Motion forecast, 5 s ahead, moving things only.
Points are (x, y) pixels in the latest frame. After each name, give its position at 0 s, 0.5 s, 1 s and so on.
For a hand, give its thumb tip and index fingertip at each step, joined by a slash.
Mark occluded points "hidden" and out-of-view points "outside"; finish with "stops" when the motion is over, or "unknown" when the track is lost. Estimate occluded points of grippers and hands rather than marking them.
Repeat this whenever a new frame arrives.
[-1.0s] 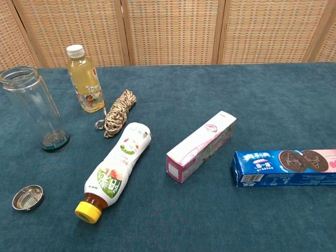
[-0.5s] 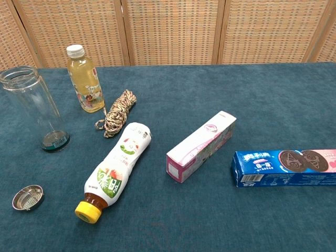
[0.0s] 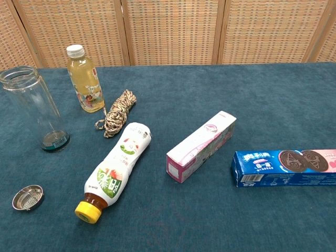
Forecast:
metal tea strainer: (28, 198) (28, 198) (28, 198) (28, 198) (28, 198) (28, 198) (28, 198) (28, 198) (28, 198) (28, 198) (26, 185)
black robot hand: outside outside outside outside (1, 187)/(8, 175) (8, 193)/(21, 180) (15, 196)/(27, 185) (21, 195)/(30, 187) (25, 194)/(30, 189) (25, 194)/(26, 191) (23, 181)/(24, 177)

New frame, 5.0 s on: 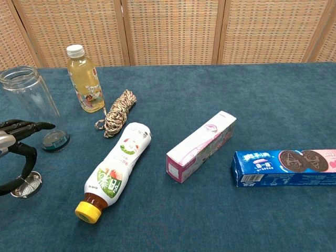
metal tea strainer: (26, 185) (13, 138) (4, 65) (1, 42) (2, 56) (7, 68) (14, 71) (16, 73) (16, 73) (20, 79) (20, 79)
black robot hand: (23, 181)/(24, 177) (7, 131)/(7, 127) outside outside (0, 54)/(0, 50) (3, 58)/(3, 55) (11, 62)/(10, 59) (12, 64)/(12, 61) (10, 67)/(10, 64) (9, 64)/(17, 54) (7, 60)/(27, 23)

